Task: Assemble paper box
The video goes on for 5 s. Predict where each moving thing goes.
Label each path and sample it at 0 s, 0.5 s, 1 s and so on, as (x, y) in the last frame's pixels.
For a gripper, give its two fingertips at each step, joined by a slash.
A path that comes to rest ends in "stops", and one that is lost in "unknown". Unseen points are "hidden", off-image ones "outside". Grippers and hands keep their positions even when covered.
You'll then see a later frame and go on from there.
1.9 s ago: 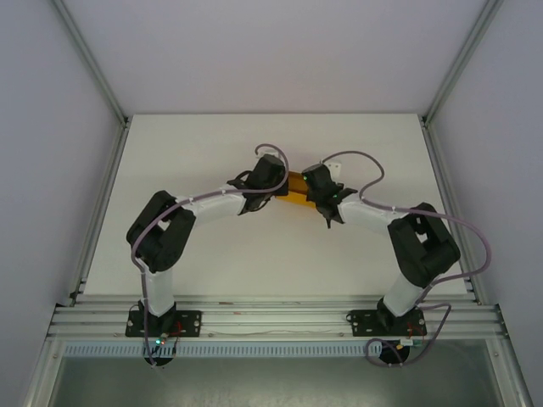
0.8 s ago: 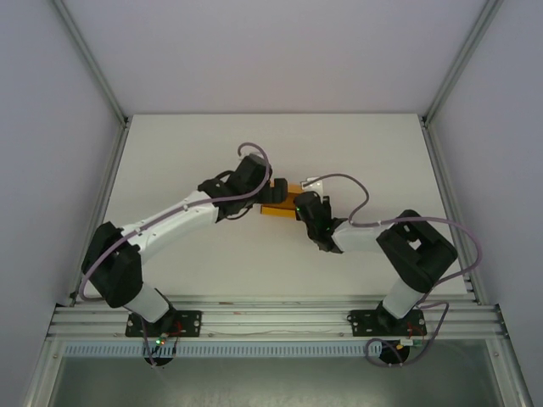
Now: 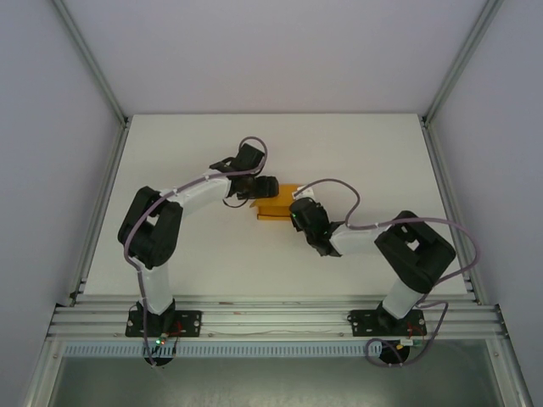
orange paper box: (279, 203) (281, 203) (282, 203) (279, 203) (276, 201) (281, 195) (299, 190) (298, 193) (295, 200) (288, 213) (284, 218)
robot's left gripper: (256, 191)/(275, 190) (258, 198)/(272, 197) (259, 197)/(267, 196) (258, 196)/(259, 196) (256, 196)/(257, 195) (251, 179)/(272, 186) (275, 187)/(286, 218) (277, 190)/(282, 209) (277, 193)/(281, 206) (270, 214)/(272, 226) (269, 217)/(272, 228)
robot's right gripper: (296, 208)/(301, 205) (298, 220)/(312, 212) (304, 203)/(332, 198) (292, 194)/(313, 197) (282, 195)/(292, 200) (288, 185)/(295, 190) (305, 181)/(311, 191) (303, 185)/(308, 197) (312, 176)/(321, 196) (325, 177)/(345, 166) (305, 205)/(314, 193)

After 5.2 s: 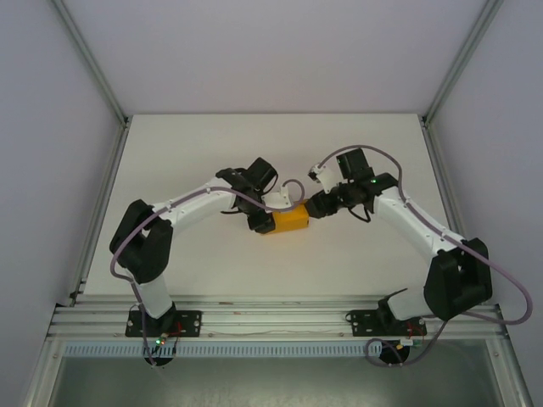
robot's left gripper: (270, 216)/(272, 227) (271, 215)/(274, 226) (272, 214)/(275, 224) (272, 213)/(275, 223) (271, 207)/(278, 224) (259, 188)/(277, 209) (254, 197)/(263, 203) (258, 202)/(259, 202) stops
robot's right gripper: (303, 208)/(310, 199) (305, 200)/(306, 199) (304, 198)/(304, 198) (303, 199)/(304, 199) (305, 202)/(305, 202) (305, 202)/(305, 202) (303, 201)/(304, 201) (302, 202)/(303, 201) stops

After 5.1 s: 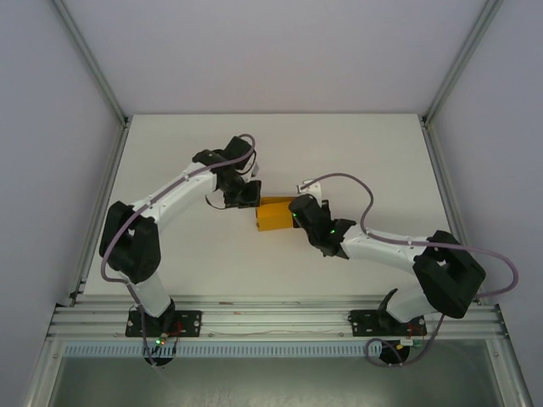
orange paper box: (281, 213) (281, 215) (282, 216) (283, 216) (285, 216) (286, 217) (285, 218) (285, 218) (285, 218) (287, 219) (290, 220)
robot's left gripper: (258, 206)/(258, 206) (257, 206)/(257, 206) (259, 211)/(259, 211) (261, 210)/(262, 210) (262, 209)/(263, 209) (254, 210)/(265, 214) (256, 212)/(274, 220) (248, 205)/(265, 207) (260, 217)/(265, 217) (255, 212)/(268, 212) (235, 185)/(265, 187)
robot's right gripper: (299, 203)/(299, 203) (299, 204)/(299, 204) (300, 206)/(300, 206) (295, 211)/(309, 205) (304, 196)/(318, 194) (305, 202)/(315, 201) (304, 202)/(311, 202) (304, 203)/(311, 202) (305, 207)/(310, 206) (303, 208)/(316, 206) (286, 202)/(311, 184)

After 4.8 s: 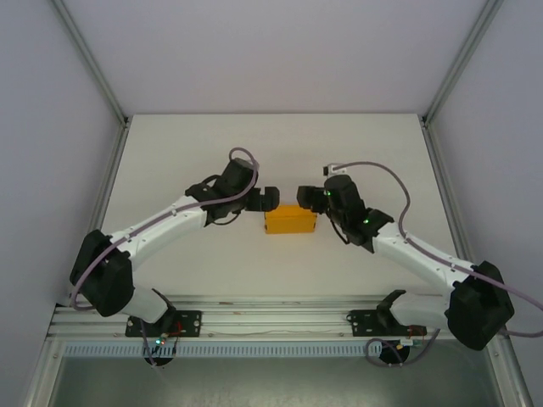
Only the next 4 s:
robot's left gripper: (246, 194)/(275, 197) (198, 187)/(230, 184) (192, 197)/(223, 194) (191, 200)/(223, 197) (191, 206)/(222, 202) (184, 198)/(215, 193) (144, 190)/(174, 180) (142, 192)/(172, 184) (151, 183)/(181, 178)
robot's right gripper: (298, 192)/(319, 187) (285, 225)/(291, 194) (291, 228)/(289, 205) (291, 214)/(290, 200) (290, 228)/(287, 199) (298, 233)/(304, 202) (355, 194)/(386, 189) (367, 189)/(396, 192) (367, 186)/(397, 189)

